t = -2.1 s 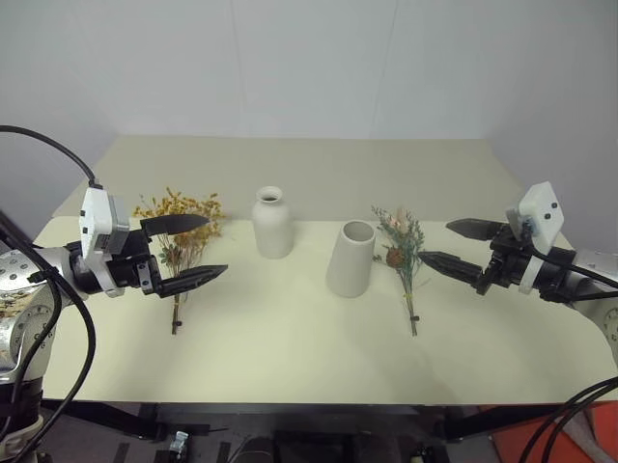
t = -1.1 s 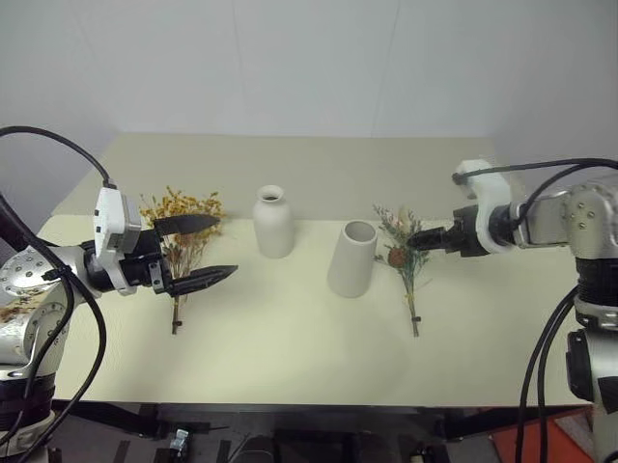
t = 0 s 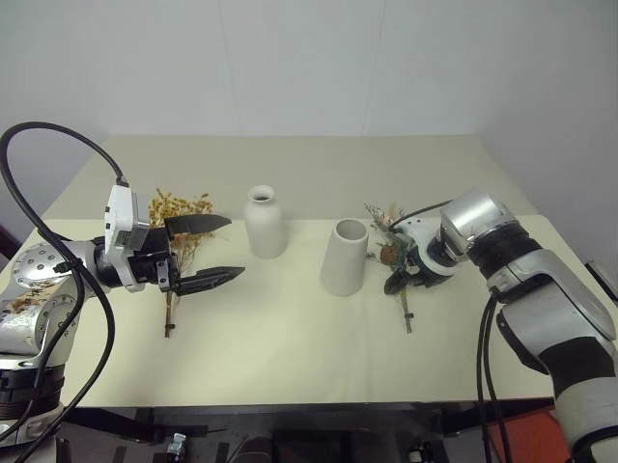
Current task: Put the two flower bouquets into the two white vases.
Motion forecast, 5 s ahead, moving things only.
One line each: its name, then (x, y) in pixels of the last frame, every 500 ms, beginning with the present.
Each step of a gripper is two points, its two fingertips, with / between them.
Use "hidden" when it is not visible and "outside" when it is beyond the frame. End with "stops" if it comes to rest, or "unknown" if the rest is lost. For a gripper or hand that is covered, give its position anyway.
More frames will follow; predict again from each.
green bouquet with pine cone: (396, 255) (388, 253) (412, 205) (414, 136) (410, 68) (388, 92) (388, 89) (384, 85) (360, 131) (337, 177) (342, 193)
left gripper: (232, 222)/(245, 268) (232, 223)/(245, 270) (288, 178)/(302, 224) (310, 185)/(319, 227) (322, 195)/(324, 235) (318, 201)/(323, 237) (318, 201)/(323, 238) (318, 201)/(323, 238) (318, 200)/(323, 238) (318, 200)/(323, 238) (305, 200)/(311, 237)
right gripper: (409, 281)/(385, 292) (403, 280)/(397, 284) (414, 238)/(409, 242) (400, 187)/(396, 190) (380, 134)/(375, 137) (363, 163)/(356, 166) (362, 160)/(355, 162) (361, 151)/(352, 155) (359, 176)/(342, 185) (356, 200)/(331, 215) (380, 198)/(349, 223)

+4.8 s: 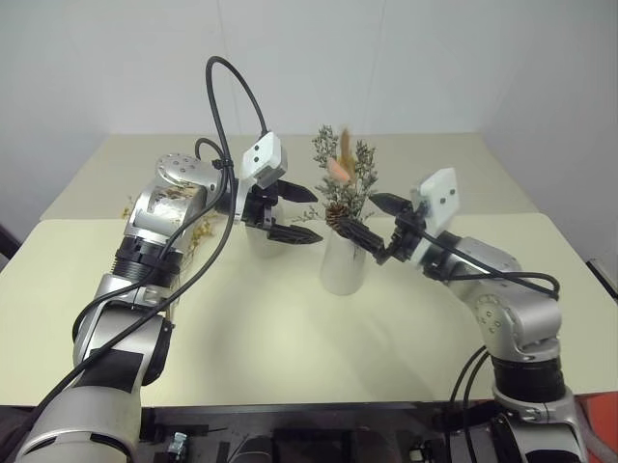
yellow flower bouquet: (174, 246) (174, 246) (174, 246) (174, 246) (174, 246) (174, 243) (175, 237) (182, 229) (185, 226) (188, 225) (193, 221)
left gripper: (318, 200)/(323, 238) (285, 201)/(295, 236) (206, 209)/(237, 229) (190, 242)/(221, 252) (173, 274)/(205, 274) (170, 280)/(193, 276) (170, 260)/(180, 258) (173, 238)/(180, 239) (172, 241)/(189, 244) (183, 254)/(197, 255) (190, 253)/(197, 252)
right gripper: (369, 198)/(337, 220) (396, 199)/(368, 229) (321, 211)/(307, 249) (318, 214)/(305, 252) (315, 218)/(302, 254) (314, 221)/(302, 259) (315, 227)/(305, 266) (316, 229)/(304, 267) stops

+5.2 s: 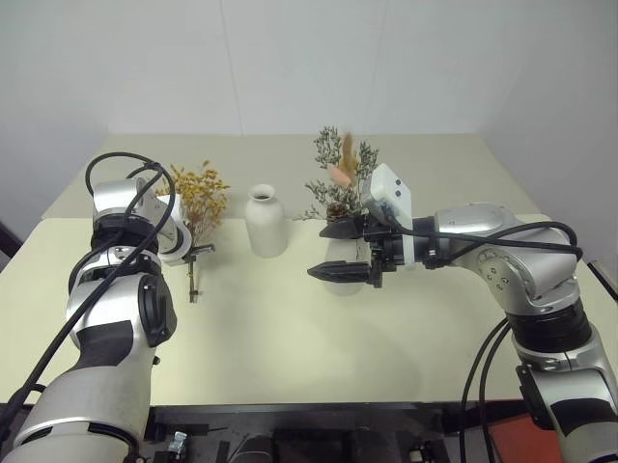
green bouquet with pine cone: (341, 193) (341, 193) (352, 188) (352, 186) (351, 186) (351, 186) (351, 186) (351, 186) (351, 186) (360, 187) (370, 189)
yellow flower bouquet: (195, 218) (189, 113) (208, 64) (235, 47) (245, 32) (248, 51) (245, 77) (241, 112) (257, 133) (252, 144) (251, 149)
left gripper: (190, 250)/(197, 249) (185, 178)/(193, 179) (207, 141)/(213, 144) (238, 122)/(242, 126) (250, 110)/(255, 114) (255, 122)/(260, 126) (252, 144)/(257, 147) (247, 148)/(267, 154) (244, 164)/(271, 179) (226, 186)/(251, 208) (208, 202)/(233, 232)
right gripper: (319, 233)/(307, 271) (314, 231)/(301, 268) (284, 203)/(258, 230) (286, 200)/(258, 224) (287, 201)/(259, 225) (287, 203)/(259, 227) (286, 205)/(258, 229) (286, 205)/(258, 231) (285, 207)/(257, 232) (290, 212)/(265, 239) (298, 219)/(274, 247)

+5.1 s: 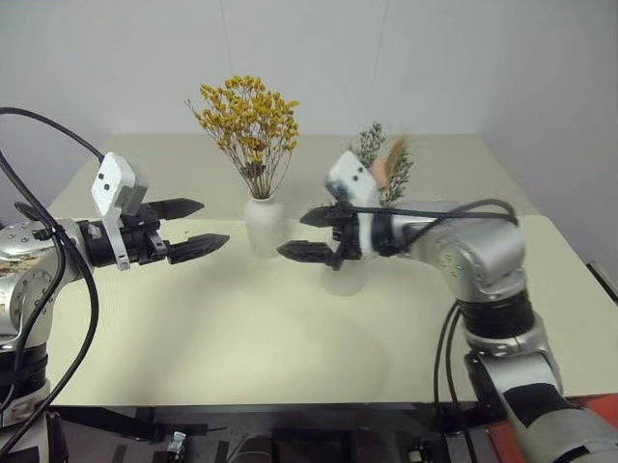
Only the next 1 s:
green bouquet with pine cone: (372, 189) (345, 189) (346, 190)
left gripper: (205, 205)/(230, 237) (208, 211)/(223, 252) (199, 225)/(209, 268)
right gripper: (299, 220)/(276, 249) (339, 240)/(325, 274) (393, 240)/(379, 273)

